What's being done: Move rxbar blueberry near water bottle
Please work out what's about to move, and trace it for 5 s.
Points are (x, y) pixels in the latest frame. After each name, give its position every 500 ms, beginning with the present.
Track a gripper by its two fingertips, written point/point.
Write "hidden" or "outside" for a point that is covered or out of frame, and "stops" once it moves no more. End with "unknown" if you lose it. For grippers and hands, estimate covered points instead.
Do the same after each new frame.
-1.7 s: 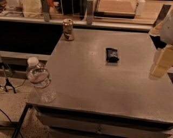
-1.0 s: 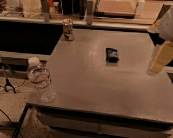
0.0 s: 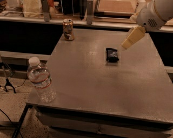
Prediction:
robot gripper: (122, 49)/(130, 18) (121, 50)/(130, 20) (118, 54)/(129, 27) (115, 58)/(127, 36) (111, 61)/(123, 42) (109, 63)/(119, 45) (107, 61)/(116, 48) (107, 59)/(112, 51) (107, 58)/(111, 52) stops

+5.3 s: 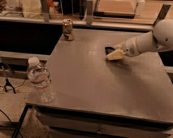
dark blue snack bar: (112, 53) (112, 52) (111, 50) (111, 47) (110, 45) (107, 48) (100, 59) (90, 65) (84, 69) (80, 72) (75, 75)
robot gripper: (106, 57)/(110, 52) (106, 56)/(110, 51) (106, 54)/(110, 49) (107, 50)/(110, 45) (108, 46)/(109, 42) (107, 47)/(107, 43) (101, 58)/(101, 54) (92, 66)/(91, 61) (86, 71)/(85, 66) (82, 75)/(81, 70) (78, 79)/(76, 74)

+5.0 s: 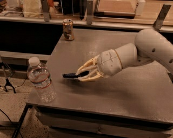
dark blue snack bar: (75, 75) (74, 75) (71, 77) (66, 80) (63, 85) (63, 85) (63, 87) (64, 90) stops
clear plastic water bottle: (42, 81) (42, 81) (42, 81) (40, 82) (36, 84) (36, 84) (36, 85) (35, 87) stops
robot gripper: (78, 79)/(76, 74) (76, 79)/(74, 74) (74, 81)/(72, 76) (71, 85)/(69, 80) (68, 89)/(66, 84) (68, 89)/(66, 85) (68, 91)/(65, 85) (80, 102)/(59, 72) (85, 106)/(58, 61) (92, 102)/(66, 53) (100, 95)/(79, 43)

